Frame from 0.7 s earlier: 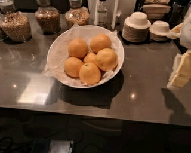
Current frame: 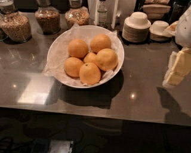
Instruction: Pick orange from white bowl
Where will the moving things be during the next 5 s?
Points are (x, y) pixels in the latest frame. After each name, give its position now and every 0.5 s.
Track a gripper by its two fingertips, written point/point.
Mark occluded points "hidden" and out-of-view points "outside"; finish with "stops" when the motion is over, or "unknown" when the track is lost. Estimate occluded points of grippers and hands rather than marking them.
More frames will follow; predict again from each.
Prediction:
robot gripper: (166, 86)/(164, 33) (148, 77)/(145, 28) (131, 72)/(130, 28) (116, 69)/(119, 31) (112, 68)/(116, 35) (111, 65)/(114, 38) (109, 66)/(113, 40) (106, 67)/(111, 41) (105, 65)/(109, 43) (103, 65)/(109, 45) (101, 69)/(108, 46)

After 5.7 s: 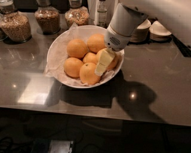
orange: (107, 59) (107, 60) (107, 60) (108, 56) (120, 42) (135, 29) (146, 31) (150, 35) (148, 37) (130, 46) (99, 71)
robot gripper: (98, 74)/(107, 47) (100, 73)/(107, 49) (101, 72)/(108, 50) (103, 68)/(109, 47) (116, 55)/(118, 33) (132, 46)/(127, 20) (144, 52)/(126, 22) (149, 60)/(131, 22) (147, 64)/(127, 22) (128, 82)/(107, 23) (100, 113)/(76, 39)

